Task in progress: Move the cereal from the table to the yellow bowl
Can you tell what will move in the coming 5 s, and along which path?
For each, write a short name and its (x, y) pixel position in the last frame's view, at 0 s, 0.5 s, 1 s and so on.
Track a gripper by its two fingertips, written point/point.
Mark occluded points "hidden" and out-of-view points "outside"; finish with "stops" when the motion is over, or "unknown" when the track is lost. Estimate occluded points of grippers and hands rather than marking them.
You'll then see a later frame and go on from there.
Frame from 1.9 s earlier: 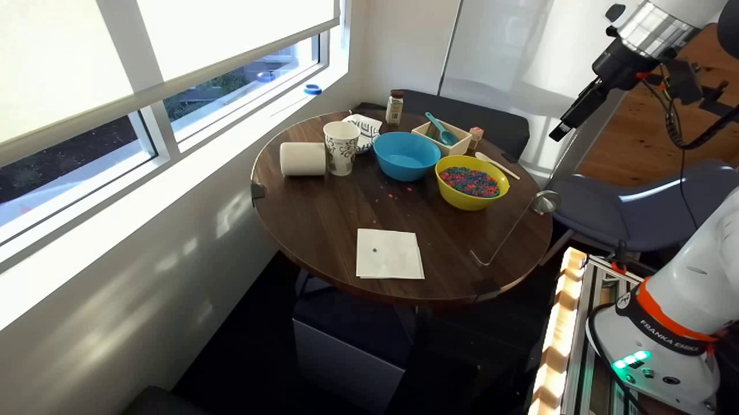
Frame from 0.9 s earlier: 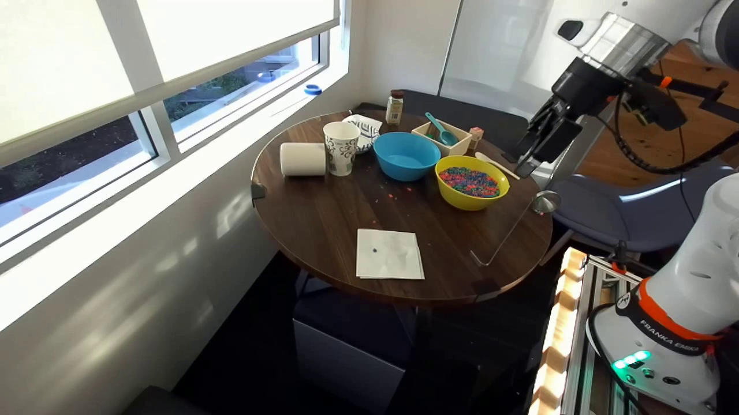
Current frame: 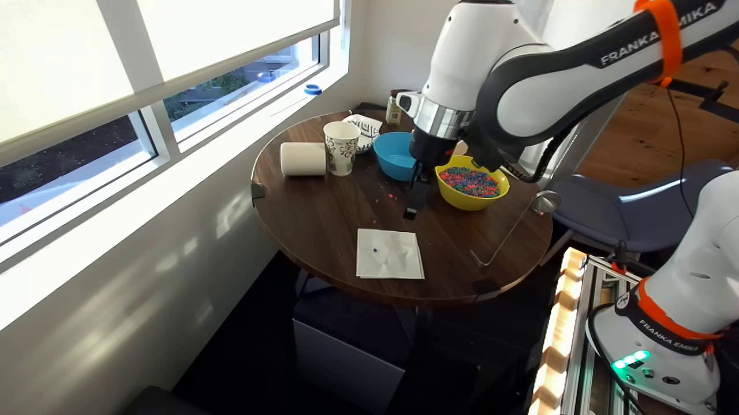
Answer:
orange cereal piece: (374, 222) (374, 222) (374, 223) (375, 223) (376, 224) (398, 193) (419, 162) (439, 140) (449, 154) (459, 168) (465, 176)
gripper: (413, 191)/(410, 217) (388, 197)/(383, 224) (383, 209)/(380, 223) (383, 212)/(380, 226) (381, 217)/(379, 225) (379, 221)/(379, 222) (387, 185)/(387, 185) (457, 130)/(457, 131) (510, 134)/(510, 135) (496, 142)/(494, 145) (456, 142)/(443, 160)

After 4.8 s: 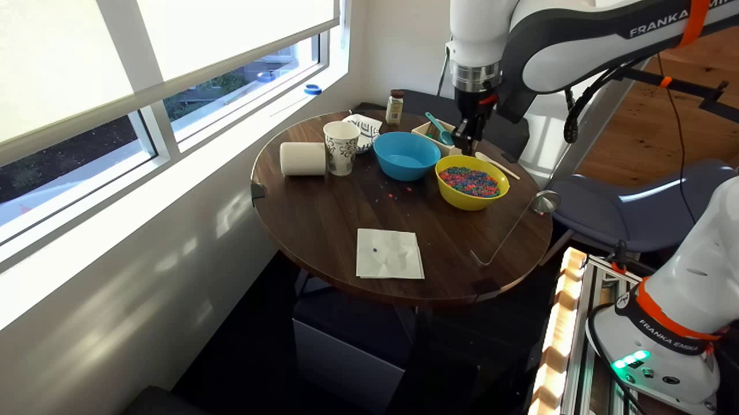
dark cereal piece: (353, 217) (353, 217) (353, 217) (353, 217) (353, 217) (353, 216) (355, 207) (381, 177) (444, 144) (473, 161) (475, 178)
gripper: (476, 139)/(467, 152) (425, 158)/(410, 182) (390, 189)/(382, 212) (368, 199)/(361, 221) (358, 208)/(354, 220) (356, 212)/(355, 217) (353, 209)/(353, 210) (384, 184)/(384, 184) (451, 142)/(451, 142) (490, 149)/(489, 150) (474, 142)/(464, 160)

